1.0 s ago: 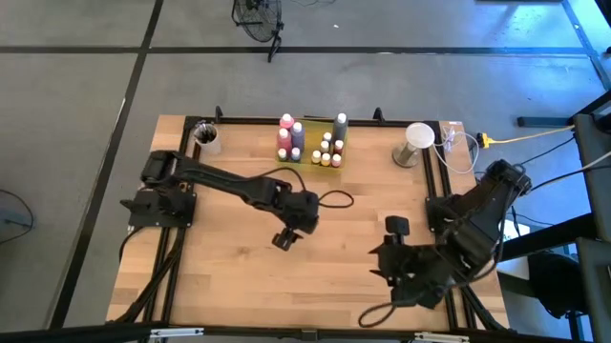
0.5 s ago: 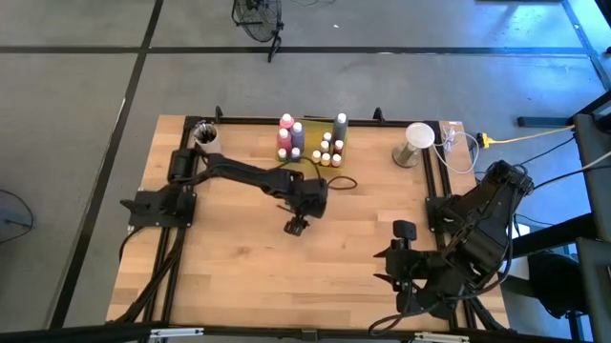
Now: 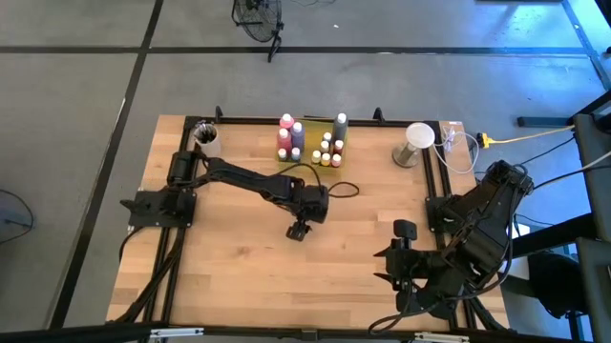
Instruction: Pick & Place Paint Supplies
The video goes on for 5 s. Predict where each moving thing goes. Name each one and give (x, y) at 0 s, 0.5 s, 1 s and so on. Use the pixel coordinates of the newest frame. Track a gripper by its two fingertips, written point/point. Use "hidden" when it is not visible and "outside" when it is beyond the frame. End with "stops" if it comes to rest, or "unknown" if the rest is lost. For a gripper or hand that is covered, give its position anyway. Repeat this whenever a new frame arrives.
thin paintbrush: (295, 212) (295, 212) (295, 212) (295, 212) hidden hidden hidden hidden hidden hidden (213, 131)
robot's left gripper: (317, 215)/(312, 229) (314, 213)/(310, 227) (315, 213)/(312, 224) (311, 218)/(309, 223) (309, 220)/(309, 220) (308, 212)/(308, 212) (263, 151)/(263, 151) (212, 125)/(212, 125) (202, 112)/(202, 112) (204, 112)/(204, 112) (205, 114)/(210, 115)
robot's right gripper: (375, 274)/(375, 257) (374, 276)/(374, 258) (374, 275)/(374, 258) (374, 276)/(374, 259) (373, 277)/(373, 259) (373, 276)/(373, 259) (371, 272)/(372, 255) (365, 259)/(367, 242) (360, 248)/(362, 232) stops

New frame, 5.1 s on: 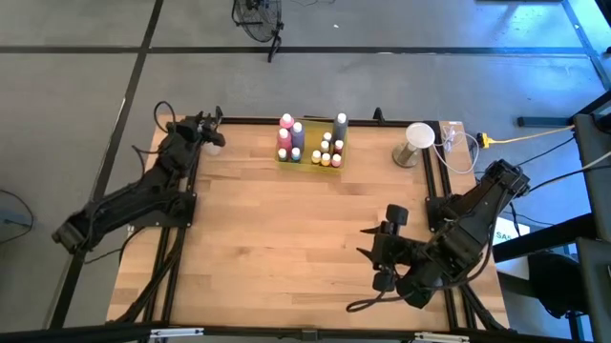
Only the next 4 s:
robot's left gripper: (203, 112)/(209, 114) (218, 125)/(219, 125) (229, 150)/(229, 150) (236, 158)/(236, 158) (239, 166)/(240, 166) stops
robot's right gripper: (358, 249)/(361, 232) (381, 213)/(381, 212) (405, 211)/(405, 211) (393, 233)/(393, 233) (391, 241)/(391, 241) (389, 236)/(389, 236) stops

